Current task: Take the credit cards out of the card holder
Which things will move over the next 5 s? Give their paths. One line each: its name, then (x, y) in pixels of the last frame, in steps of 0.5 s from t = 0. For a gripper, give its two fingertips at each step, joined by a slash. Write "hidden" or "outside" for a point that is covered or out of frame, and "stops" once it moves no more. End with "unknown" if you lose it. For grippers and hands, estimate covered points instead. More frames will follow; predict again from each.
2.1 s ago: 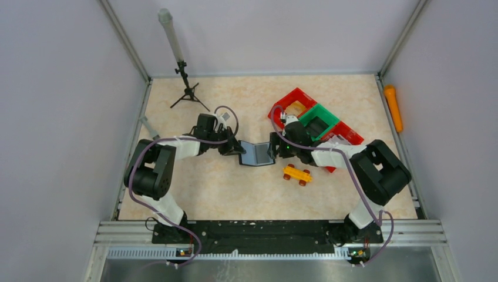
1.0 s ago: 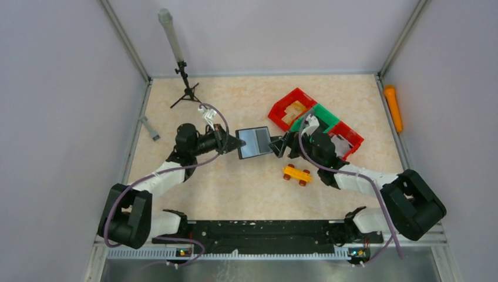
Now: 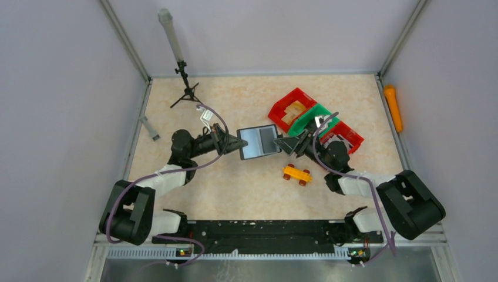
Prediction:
robot's left gripper: (247, 142)/(247, 142) (247, 143)/(247, 143) (247, 144)/(247, 144) (248, 145)/(248, 145) (247, 145)/(247, 145) (247, 144)/(247, 144) (247, 144)/(247, 144) (247, 145)/(248, 145) (254, 148)/(264, 151) (258, 152)/(260, 152) (258, 151)/(259, 152)
robot's right gripper: (274, 139)/(279, 138) (276, 139)/(278, 138) (275, 140)/(276, 140) (270, 143)/(271, 142) (269, 144)/(272, 143) (272, 140)/(274, 139) (271, 142)/(273, 141) stops

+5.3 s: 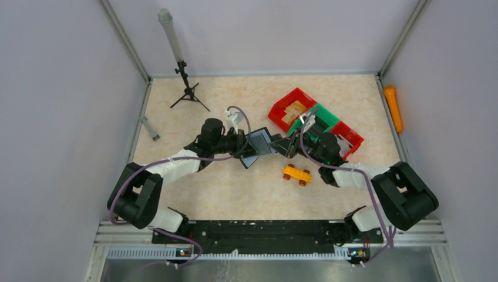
black card holder: (255, 148) (256, 151) (254, 152) (253, 153) (253, 153) (254, 152) (253, 151) (253, 150) (255, 151) (257, 157) (259, 172)
robot's left gripper: (257, 152)/(258, 153) (246, 148)/(258, 150) (251, 152)/(262, 153) (252, 151)/(260, 151) stops
robot's right gripper: (269, 144)/(269, 143) (269, 147)/(269, 147) (264, 151)/(264, 150) (263, 150)/(264, 150) (263, 150)/(263, 150) (264, 150)/(264, 149) (265, 148)/(266, 148) (265, 149)/(267, 148) (261, 154)/(264, 151) (259, 155)/(265, 150) (260, 155)/(262, 154)

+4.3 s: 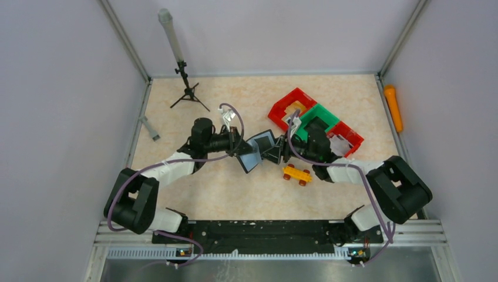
black card holder: (256, 151) (258, 166) (260, 181) (261, 183) (260, 183) (256, 181) (259, 179) (262, 173) (272, 167) (268, 155) (265, 151)
robot's left gripper: (255, 149)/(255, 149) (255, 149)/(258, 150) (248, 149)/(258, 151) (236, 154)/(248, 155) (238, 165)/(249, 167) (244, 174)/(248, 175) (246, 173)/(250, 174) (236, 164)/(248, 168) (230, 164)/(242, 172) (239, 159)/(251, 174) (244, 160)/(253, 172)
robot's right gripper: (260, 154)/(264, 150) (259, 156)/(262, 153) (257, 157)/(266, 151) (264, 169)/(276, 161) (277, 186)/(291, 188) (270, 185)/(276, 189) (274, 181)/(274, 181) (274, 173)/(275, 173) (279, 162)/(280, 163) (276, 148)/(276, 149) (271, 148)/(271, 148)

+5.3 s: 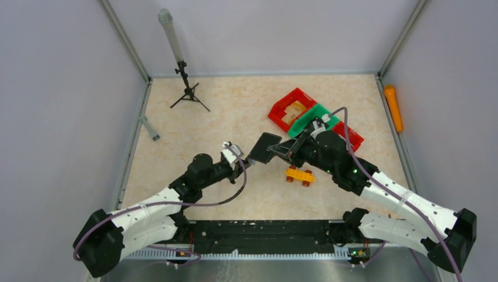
black card holder: (264, 149) (264, 157) (258, 163) (255, 170) (255, 174) (255, 176) (256, 177) (256, 178) (256, 177) stops
robot's left gripper: (250, 164)/(251, 164) (255, 171)/(255, 171) (253, 179)/(253, 179) (252, 184)/(252, 184) (252, 189)/(252, 189) (254, 189)/(254, 189) (256, 190)/(256, 190) (260, 192)/(260, 192) (258, 192)/(259, 192) (245, 181)/(256, 187) (239, 172)/(254, 183)
robot's right gripper: (271, 148)/(272, 148) (270, 147)/(285, 147) (270, 169)/(282, 149) (264, 172)/(272, 152) (261, 175)/(268, 156) (259, 178)/(267, 159) (260, 185)/(267, 163) (261, 182)/(267, 164) (265, 170)/(265, 170) (264, 171)/(264, 171) (268, 176)/(268, 176)

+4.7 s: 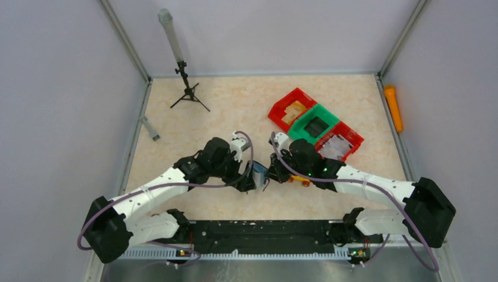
black card holder: (256, 176) (256, 170) (256, 168) (257, 163) (257, 155) (261, 154) (261, 154) (262, 148) stops
robot's left gripper: (240, 177)/(255, 187) (243, 168)/(258, 179) (247, 166)/(258, 174) (252, 168)/(252, 168) (250, 152)/(250, 152) (250, 153)/(250, 153) (249, 153)/(249, 153) (254, 150)/(254, 150) stops
robot's right gripper: (265, 174)/(265, 174) (269, 170)/(269, 170) (267, 172)/(267, 172) (267, 173)/(267, 173) (263, 156)/(270, 153) (269, 148)/(286, 144) (269, 150)/(287, 147) (270, 152)/(284, 149) (273, 145)/(281, 141) (278, 143)/(280, 141) (278, 145)/(279, 143)

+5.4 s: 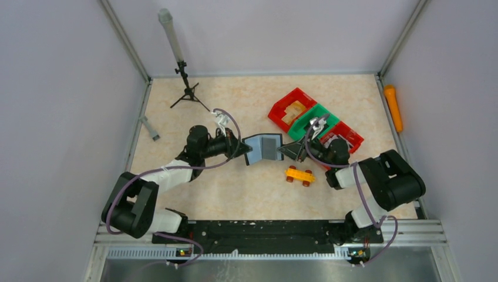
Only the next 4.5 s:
black card holder: (263, 149) (262, 149) (263, 150) (265, 151) (267, 154) (269, 157) (267, 161) (265, 160) (265, 158) (265, 155)
robot's left gripper: (251, 148)/(251, 148) (252, 148)/(252, 148) (253, 149)/(253, 149) (254, 149)/(254, 149) (259, 152)/(259, 152) (262, 153)/(262, 153) (260, 151)/(265, 153) (256, 152)/(264, 155) (233, 146)/(248, 149) (240, 148)/(252, 151)
robot's right gripper: (278, 148)/(279, 147) (276, 149)/(277, 148) (273, 151)/(275, 149) (271, 153)/(275, 149) (265, 156)/(271, 151) (263, 156)/(269, 152) (266, 156)/(269, 154) (267, 155)/(268, 155) (268, 152)/(269, 152) (270, 150)/(271, 150)

